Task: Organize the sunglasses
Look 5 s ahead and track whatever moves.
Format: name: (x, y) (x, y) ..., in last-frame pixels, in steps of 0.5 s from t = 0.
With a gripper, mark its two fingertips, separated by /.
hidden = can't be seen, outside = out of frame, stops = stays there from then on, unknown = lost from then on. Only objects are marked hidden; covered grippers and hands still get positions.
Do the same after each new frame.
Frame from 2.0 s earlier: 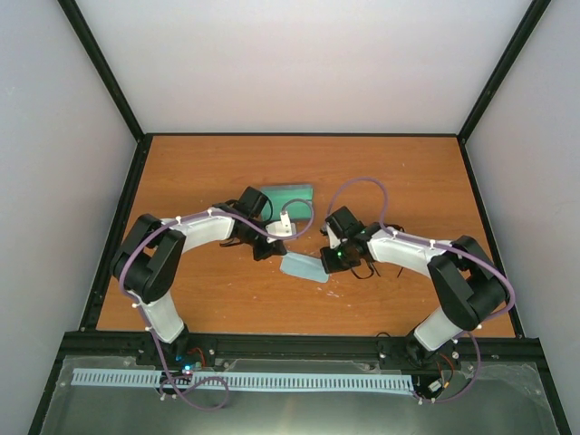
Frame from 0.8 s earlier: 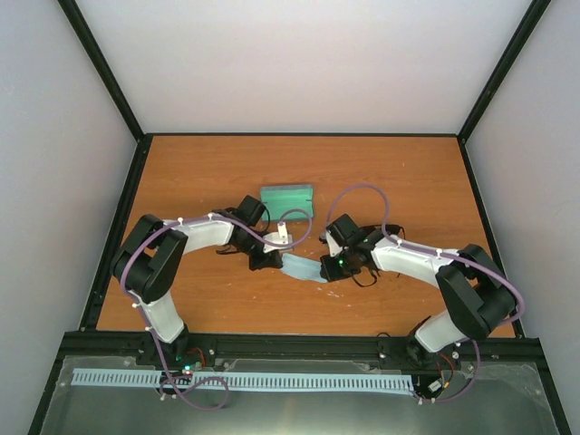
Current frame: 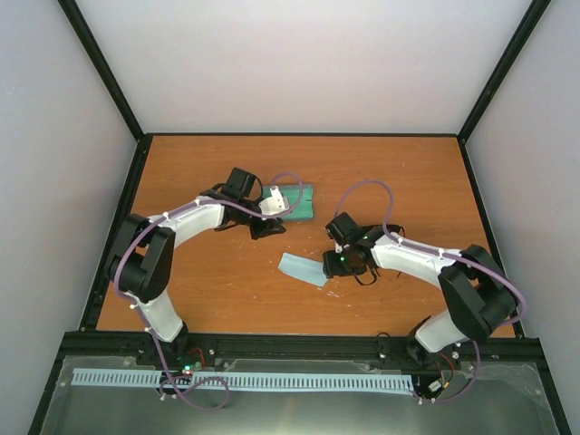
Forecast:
light blue cleaning cloth: (304, 269) (304, 269) (304, 269) (304, 269) (304, 269) (304, 269) (304, 269) (305, 268) (301, 262) (296, 251) (294, 239)
robot's left gripper: (282, 223)/(284, 231) (281, 225)/(283, 233) (281, 225)/(283, 232) (282, 232)/(284, 240) (283, 241)/(283, 252) (289, 248)/(289, 258) (289, 251)/(289, 255) (289, 255)/(289, 255) (283, 248)/(283, 248) (280, 238)/(280, 238) (276, 227)/(276, 227)
robot's right gripper: (324, 270)/(343, 268) (321, 268)/(335, 266) (322, 267)/(330, 266) (326, 268)/(327, 268) (327, 268)/(328, 268) (327, 268)/(328, 268) (327, 268)/(328, 268) (327, 266)/(328, 266) (323, 257)/(324, 257) (316, 246)/(317, 246) (314, 236)/(315, 236)

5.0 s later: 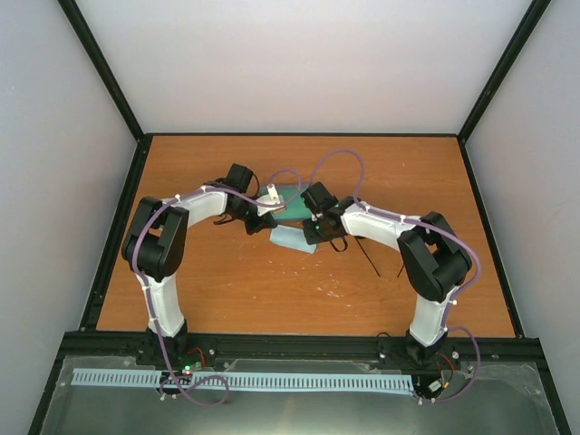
light blue cleaning cloth: (294, 238) (293, 227) (290, 218) (290, 215) stops
robot's left gripper: (276, 226)/(276, 226) (275, 219)/(275, 219) (270, 208)/(270, 208) (270, 206)/(270, 206) (268, 205)/(268, 205) (268, 205)/(268, 205) (267, 206)/(267, 206) (267, 205)/(267, 205) (266, 202)/(268, 207) (266, 201)/(269, 207) (265, 192)/(269, 199)
robot's right gripper: (314, 235)/(315, 234) (311, 220)/(312, 220) (310, 212)/(311, 211) (311, 208)/(312, 208) (307, 204)/(308, 204) (307, 205)/(308, 204) (306, 207)/(307, 207) (306, 206)/(307, 206) (304, 206)/(309, 205) (305, 205)/(312, 203) (324, 186)/(335, 184)

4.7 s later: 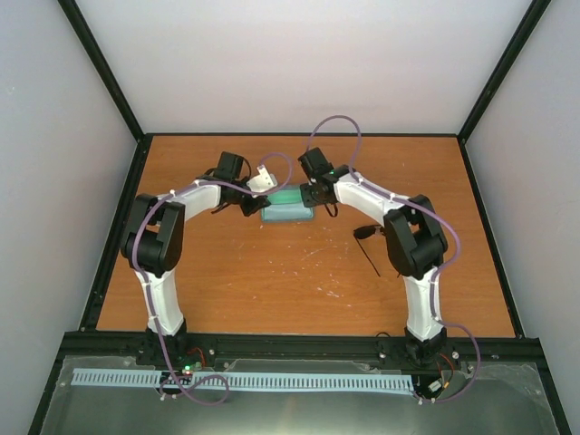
black sunglasses: (380, 241) (380, 241) (380, 241) (380, 241) (380, 241) (380, 241) (380, 241) (380, 241) (379, 239) (379, 238) (379, 229)
robot's left gripper: (266, 198)/(269, 204) (265, 192)/(269, 198) (265, 193)/(268, 199) (263, 196)/(266, 202) (260, 197)/(263, 203) (258, 198)/(261, 204) (256, 198)/(259, 204) (255, 199)/(258, 205) (255, 199)/(258, 205) (255, 200)/(258, 206) (257, 189)/(260, 195)
robot's right gripper: (309, 197)/(321, 195) (342, 195)/(358, 191) (374, 220)/(392, 209) (378, 224)/(391, 209) (375, 234)/(383, 218) (373, 234)/(380, 219) (373, 232)/(380, 216) (374, 233)/(379, 219) (373, 235)/(378, 223) (376, 228)/(378, 224) (377, 219)/(378, 218)

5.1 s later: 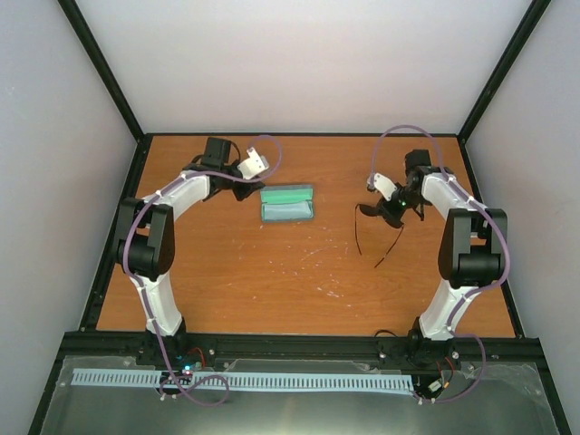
black sunglasses: (378, 226) (354, 201) (323, 200) (320, 184) (318, 175) (305, 170) (302, 179) (298, 197) (297, 177) (296, 165) (297, 178)
robot's left gripper: (260, 179)/(263, 185) (284, 157)/(286, 163) (313, 153)/(314, 158) (312, 153)/(313, 158) (303, 163)/(303, 167) (311, 201)/(310, 206) (314, 197)/(313, 201) (309, 168)/(309, 173) (299, 186)/(298, 189) (308, 205)/(307, 209) (312, 200)/(312, 203)
robot's right gripper: (375, 213)/(376, 213) (353, 189)/(354, 189) (323, 186)/(324, 185) (324, 170)/(324, 170) (325, 171)/(326, 171) (309, 157)/(310, 157) (303, 170)/(303, 170) (300, 187)/(300, 187) (299, 167)/(299, 167) (299, 156)/(299, 156) (294, 171)/(294, 171)

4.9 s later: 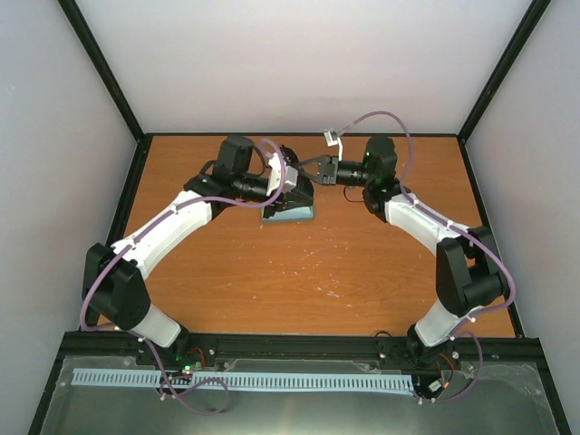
black sunglasses: (295, 175) (304, 195) (310, 206) (312, 211) (311, 207) (309, 206) (307, 203) (304, 204) (302, 206) (297, 203) (292, 198)
robot's left gripper: (312, 199)/(311, 202) (292, 181)/(292, 189) (276, 161)/(278, 173) (274, 172)/(273, 182) (282, 184)/(280, 194) (284, 188)/(282, 196) (286, 191)/(284, 197) (287, 191)/(286, 196) (287, 194)/(286, 194) (282, 196)/(282, 196) (277, 186)/(277, 186)
robot's right gripper: (293, 169)/(293, 169) (301, 189)/(301, 189) (308, 199)/(308, 199) (311, 206)/(311, 206) (307, 200)/(307, 200) (305, 200)/(305, 199) (303, 196)/(303, 196) (302, 198)/(302, 198) (299, 201)/(299, 199) (323, 185)/(326, 182) (305, 204)/(306, 203)

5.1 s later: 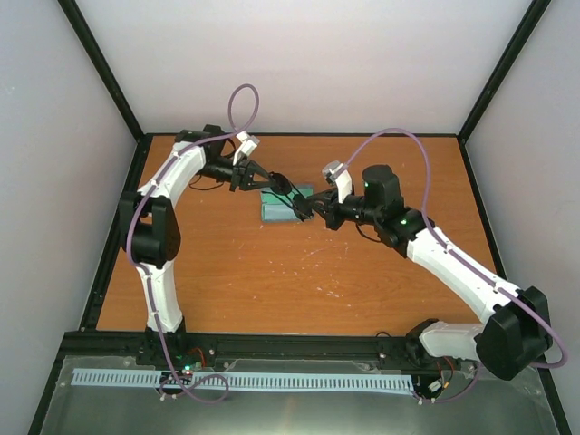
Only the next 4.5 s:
black sunglasses: (291, 197) (296, 189) (298, 182) stops
robot's left gripper: (277, 183)/(277, 183) (279, 177)/(279, 178) stops
robot's right gripper: (306, 201)/(306, 200) (303, 205)/(315, 195) (309, 199)/(326, 189) (323, 209)/(336, 204) (317, 207)/(325, 202) (316, 203)/(322, 200) (316, 201)/(321, 198) (317, 199)/(321, 196) (315, 201)/(324, 196) (339, 176)/(369, 160)

